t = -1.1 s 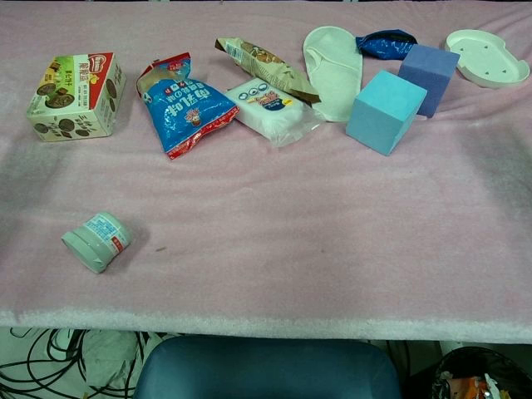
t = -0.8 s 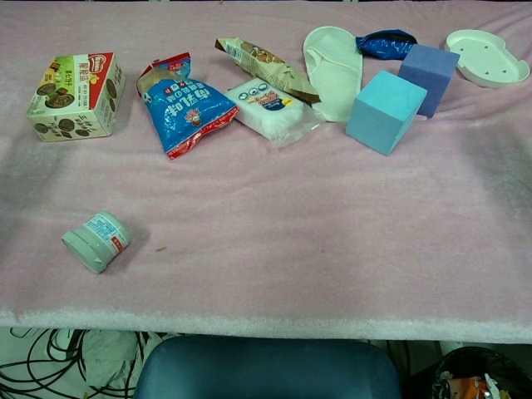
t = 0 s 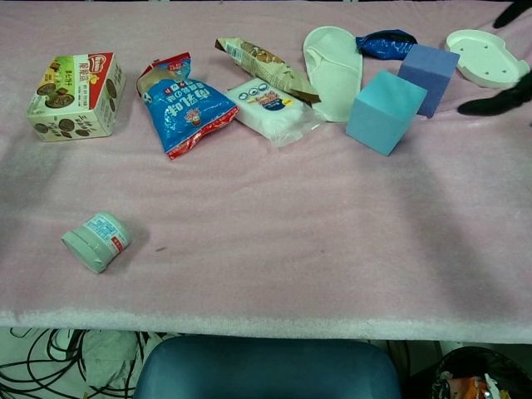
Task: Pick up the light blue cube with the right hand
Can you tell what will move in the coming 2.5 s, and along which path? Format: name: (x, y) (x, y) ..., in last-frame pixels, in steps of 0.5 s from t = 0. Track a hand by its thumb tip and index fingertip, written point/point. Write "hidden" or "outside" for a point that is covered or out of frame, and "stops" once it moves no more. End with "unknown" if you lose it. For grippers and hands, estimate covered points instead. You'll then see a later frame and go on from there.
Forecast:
light blue cube: (386, 111) (386, 111) (386, 111) (382, 121) (405, 52) (530, 60)
right robot hand: (459, 109)/(495, 26) (358, 124)/(338, 15) (367, 135)/(347, 39) (368, 145)/(360, 95) (385, 81)/(380, 20) outside

